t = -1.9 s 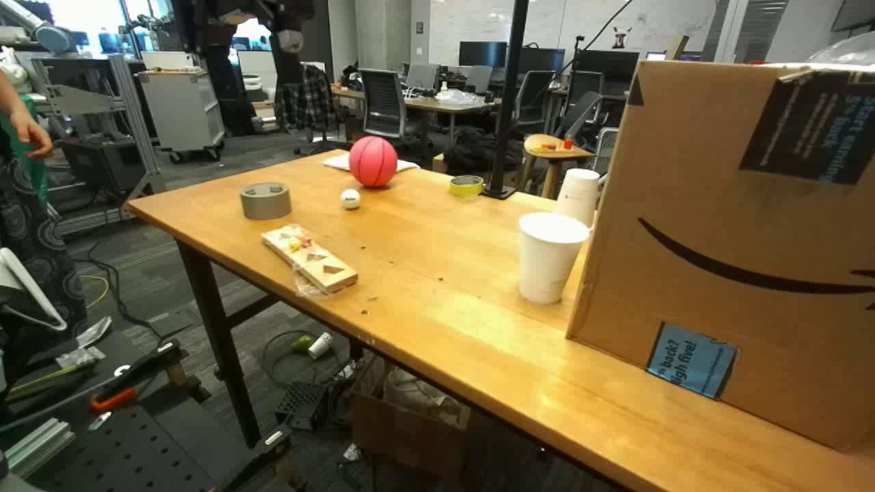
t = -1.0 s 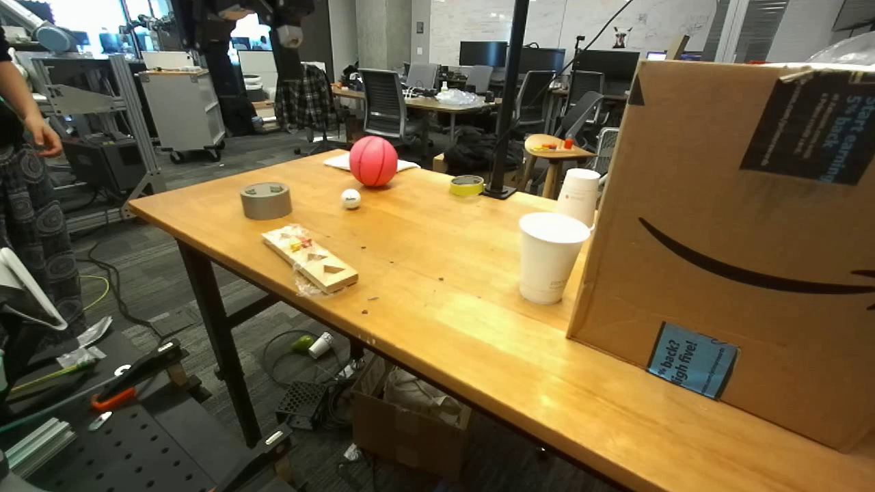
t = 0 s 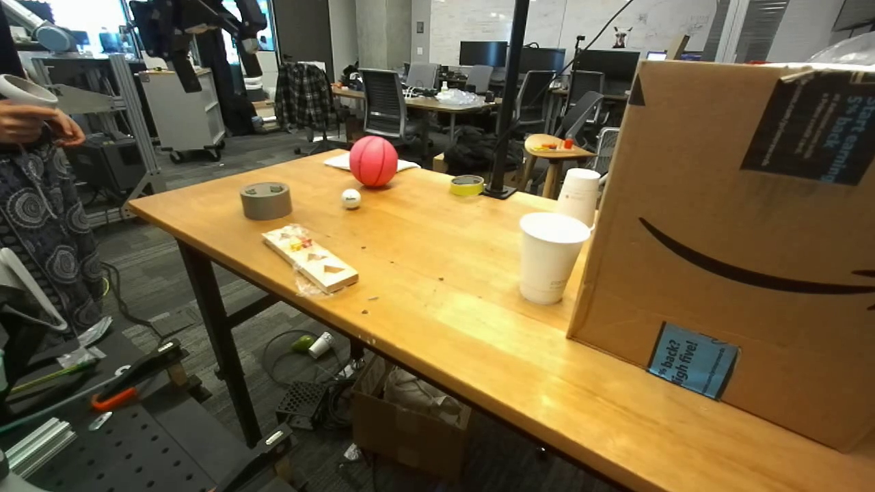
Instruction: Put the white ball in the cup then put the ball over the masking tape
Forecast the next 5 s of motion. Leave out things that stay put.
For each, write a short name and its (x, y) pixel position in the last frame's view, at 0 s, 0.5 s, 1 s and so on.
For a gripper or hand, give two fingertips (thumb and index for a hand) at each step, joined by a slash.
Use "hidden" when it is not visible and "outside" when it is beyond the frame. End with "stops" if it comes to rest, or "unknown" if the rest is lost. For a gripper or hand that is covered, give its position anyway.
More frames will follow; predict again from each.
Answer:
small white ball: (351, 200) (351, 200) (351, 200) (351, 200) (351, 200) (351, 200) (351, 200) (355, 195) (362, 186) (384, 165) (438, 158)
hand (holding controller) on the left: (55, 112)/(70, 133) (111, 146)/(98, 159) (90, 187)/(77, 199) (68, 215)/(54, 228) (87, 235)/(70, 248) (90, 257)/(71, 269) (81, 262)/(63, 273) (63, 254)/(47, 257) (32, 231)/(22, 218) outside outside
hand (empty) on the right: (62, 138)/(66, 146) (66, 134)/(74, 144) (77, 137)/(81, 146) (78, 141)/(82, 150) (75, 143)/(78, 152) (80, 148)/(86, 157) (86, 148)/(91, 156) (89, 148)/(94, 156) (89, 148)/(96, 157) (87, 150)/(95, 159) (62, 162)/(72, 173)
gripper: (255, 75)/(199, 91) (305, 55)/(255, 72) (338, 91)/(293, 104) (352, 130)/(309, 140) (344, 159)/(302, 167) (357, 175)/(316, 183) (369, 191)/(329, 199) (366, 200)/(341, 205) (365, 196)/(346, 200) (396, 168)/(376, 172) (442, 150)/(421, 155)

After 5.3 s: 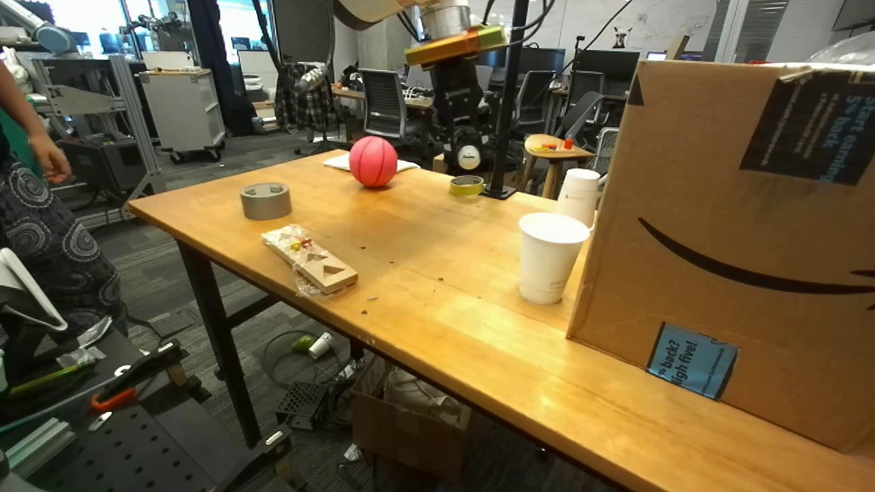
small white ball: (469, 157) (518, 150) (567, 142) (587, 150) (585, 168) (580, 182) hidden hidden hidden hidden hidden
hand (holding controller) on the left: outside outside outside outside outside outside outside outside outside (107, 178)/(96, 192) (140, 199)/(136, 213)
hand (empty) on the right: (45, 169)/(57, 182) (54, 174)/(65, 186) (62, 179)/(72, 191) (69, 182)/(79, 194) (72, 183)/(81, 196) (66, 183)/(75, 196) (63, 184)/(70, 195) (57, 180)/(63, 192) (51, 162)/(58, 174) (45, 146)/(53, 156) outside
gripper: (483, 160)/(460, 165) (560, 183)/(533, 188) (594, 163)/(567, 174) (607, 134)/(583, 148) (597, 170)/(577, 182) (589, 183)/(571, 194) (590, 167)/(554, 190) (529, 142)/(487, 162) (429, 122)/(385, 134) (340, 106)/(296, 115) (332, 103)/(298, 117)

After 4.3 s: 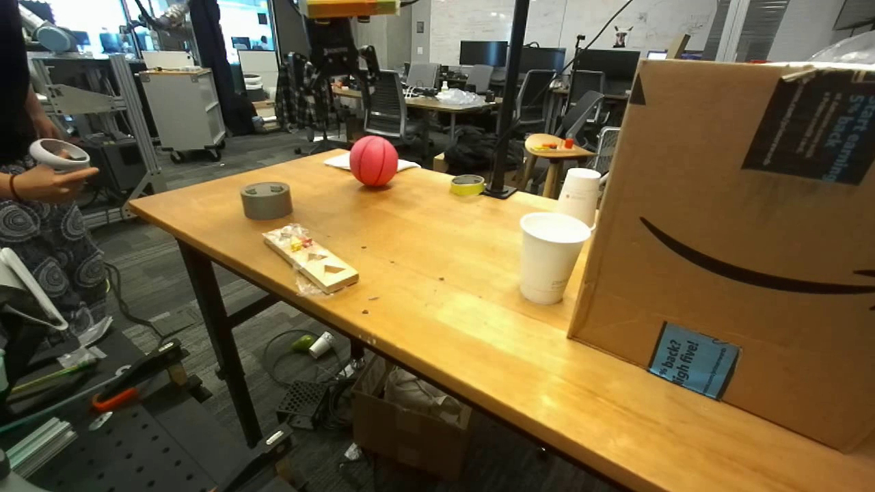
hand (holding controller) on the left: (96, 171)/(83, 184) (129, 192)/(122, 206) (162, 213)/(162, 227) (154, 225)/(144, 235) (147, 228)/(131, 239) (156, 226)/(154, 237) (164, 232)/(165, 243) (169, 247)/(161, 256) (161, 242)/(151, 250) (147, 227)/(137, 236) (132, 212)/(123, 222)
hand (empty) on the right: (45, 146)/(53, 156) outside outside (57, 152)/(62, 161) (60, 153)/(65, 162) (60, 151)/(65, 160) (63, 151)/(68, 159) (69, 153)/(74, 161) stops
gripper: (365, 109)/(321, 118) (326, 105)/(288, 117) (350, 102)/(323, 119) (388, 110)/(366, 127) (369, 133)/(341, 143) (365, 134)/(337, 143) (364, 127)/(338, 138) (385, 137)/(361, 148) (390, 141)/(376, 149) (388, 140)/(386, 140) (394, 123)/(389, 125)

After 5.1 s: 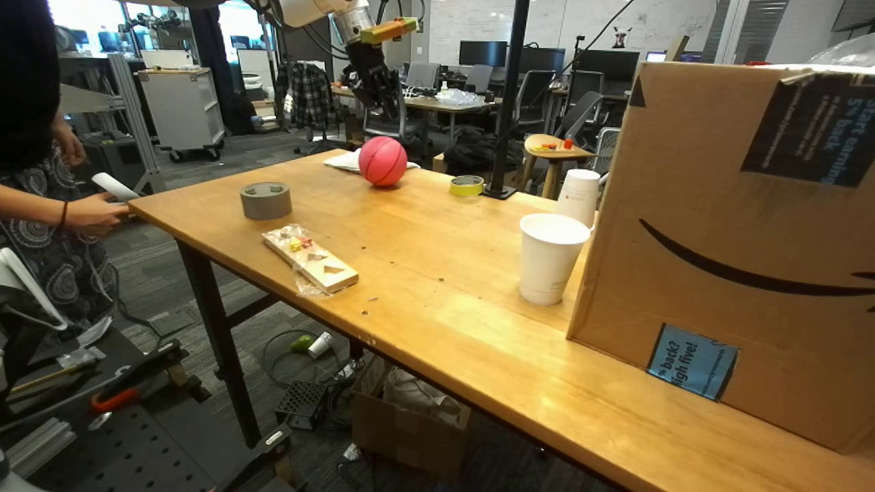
pink toy basketball: (383, 161) (378, 162) (374, 164) (372, 164) (372, 163) (361, 158) (338, 148) (312, 139) (254, 135) (231, 129) (242, 133)
hand (holding controller) on the left: (129, 208)/(119, 219) (129, 223)/(116, 232) (129, 237)/(112, 246) (120, 233)/(103, 241) (107, 216)/(91, 224) (81, 194)/(69, 202) (42, 167)/(34, 174) (9, 142)/(4, 148) (60, 139)/(48, 149) (93, 148)/(79, 159) (83, 162)/(68, 173)
hand (empty) on the right: (66, 157)/(71, 167) (67, 156)/(72, 166) (68, 155)/(72, 164) (69, 154)/(74, 164) (71, 154)/(77, 165) (75, 157)/(82, 168) (82, 162)/(90, 174) (87, 167)/(96, 179) (79, 164)/(86, 174) (68, 158)/(75, 169) (61, 150)/(68, 160)
gripper: (397, 118)/(389, 123) (399, 116)/(378, 127) (395, 135)/(372, 146) (393, 145)/(370, 155) (386, 152)/(375, 156) (383, 140)/(376, 142) (374, 128)/(365, 131) (318, 121)/(307, 124) (257, 116)/(245, 120) (230, 110)/(218, 114) (253, 109)/(242, 113)

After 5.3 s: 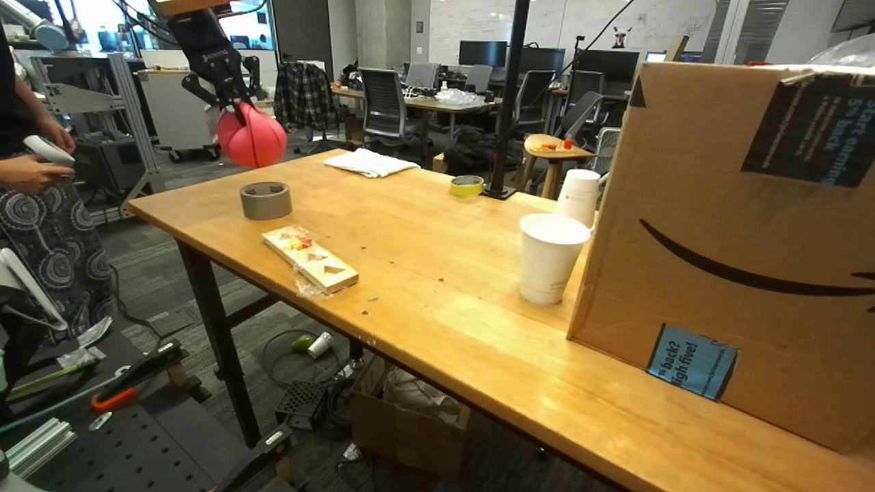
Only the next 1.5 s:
pink toy basketball: (252, 137) (254, 152) (256, 158) (261, 165)
hand (holding controller) on the left: (72, 169)/(57, 180) (73, 170)/(57, 180) (62, 146)/(44, 150) (40, 108)/(30, 94)
hand (empty) on the right: (57, 145)/(64, 154) (57, 146)/(63, 156) (65, 156)/(70, 167) (78, 169)/(85, 179)
gripper: (257, 119)/(247, 123) (261, 136)/(250, 140) (269, 129)/(234, 142) (282, 84)/(237, 104)

